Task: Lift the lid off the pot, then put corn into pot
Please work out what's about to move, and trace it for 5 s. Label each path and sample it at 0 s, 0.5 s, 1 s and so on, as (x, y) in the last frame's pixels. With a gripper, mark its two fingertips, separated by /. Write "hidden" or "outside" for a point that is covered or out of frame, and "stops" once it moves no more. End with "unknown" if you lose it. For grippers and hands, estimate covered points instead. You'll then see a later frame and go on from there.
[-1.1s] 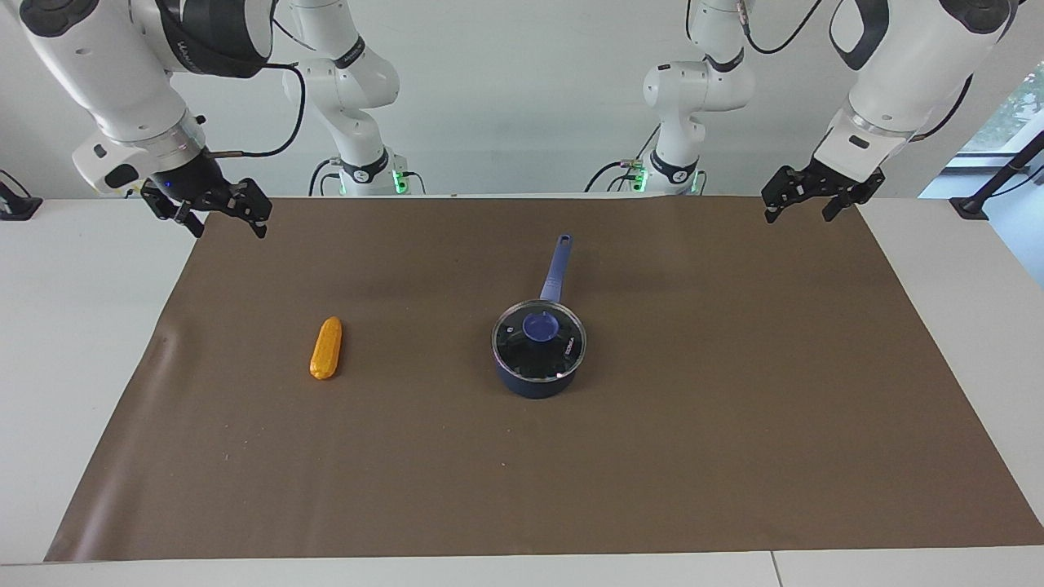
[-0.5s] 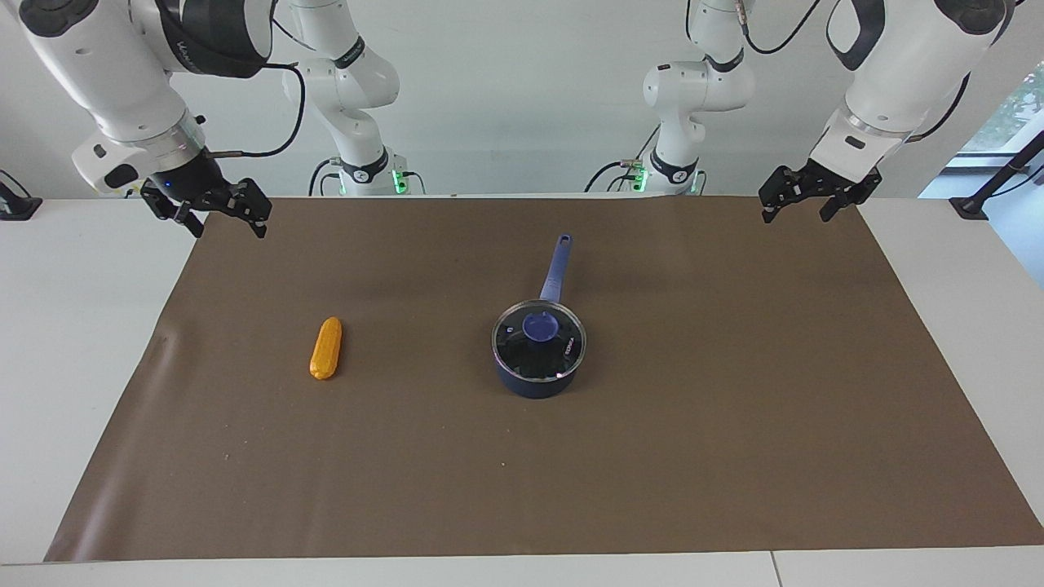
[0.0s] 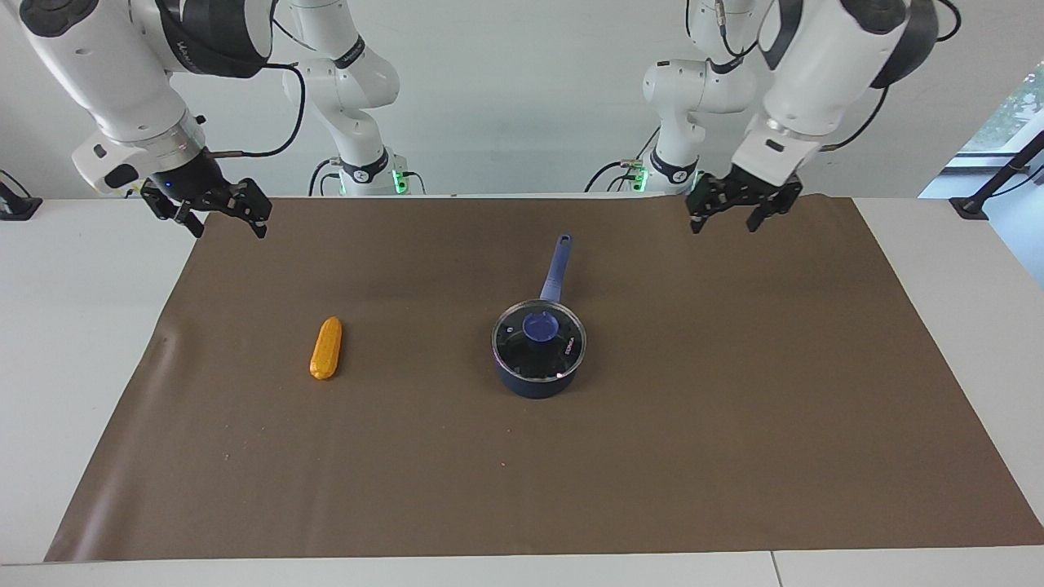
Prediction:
glass lid with blue knob: (538, 339) (538, 339) (538, 339) (538, 339) (538, 339) (538, 339) (538, 340) (537, 340) (542, 334) (588, 321) (713, 341)
robot's left gripper: (699, 229)/(751, 227) (533, 300)/(583, 294) (520, 319)/(570, 314) (519, 330)/(568, 324) (519, 334)/(566, 328) (518, 333)/(563, 328) (514, 330)/(554, 326) (520, 331)/(553, 327) (519, 325)/(553, 322) (564, 301)/(600, 296) (707, 331)/(742, 327)
robot's right gripper: (202, 233)/(260, 234) (202, 233)/(260, 234) (202, 233)/(260, 234) (202, 233)/(260, 234) (202, 233)/(260, 234) (202, 233)/(260, 234) (202, 232)/(260, 233) (205, 232)/(263, 232) (275, 311)/(326, 308) (304, 341)/(349, 341) (318, 344)/(341, 344)

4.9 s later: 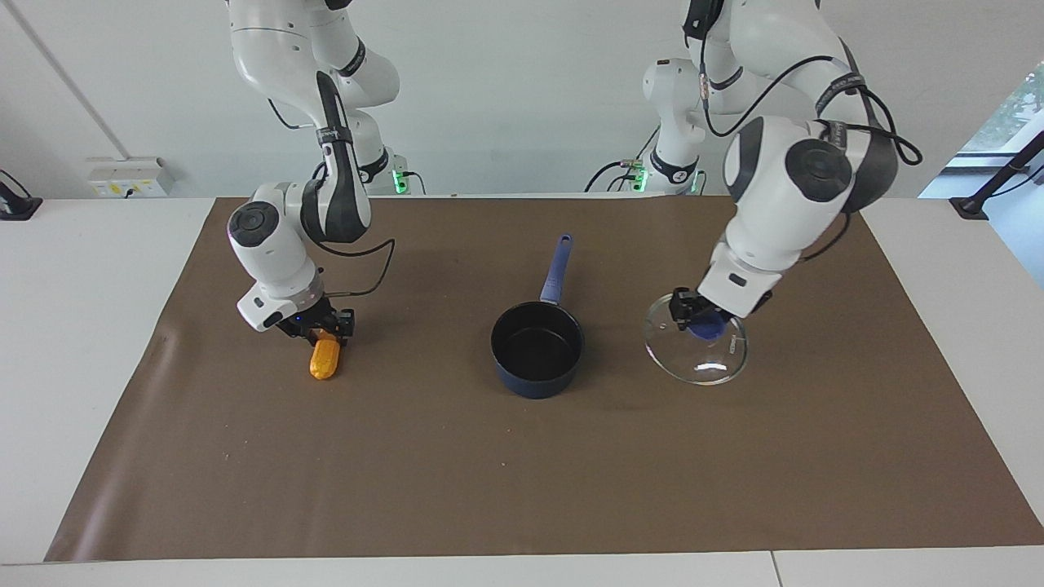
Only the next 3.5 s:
glass lid with blue knob: (697, 339) (779, 347) (777, 340) stops
yellow corn cob: (326, 347) (333, 344) (431, 318) (528, 330) (544, 343) (539, 350) stops
robot's left gripper: (677, 325)/(713, 320) (772, 337)/(804, 335) (771, 330)/(800, 327) (764, 330)/(793, 327) (764, 333)/(794, 331) (761, 332)/(800, 331) (774, 319)/(821, 319) (771, 258)/(823, 257)
robot's right gripper: (315, 343)/(344, 343) (325, 337)/(345, 336) (422, 304)/(444, 305) (520, 320)/(542, 320) (533, 337)/(553, 337) (528, 337)/(551, 337) (485, 321)/(537, 323) (299, 297)/(360, 299)

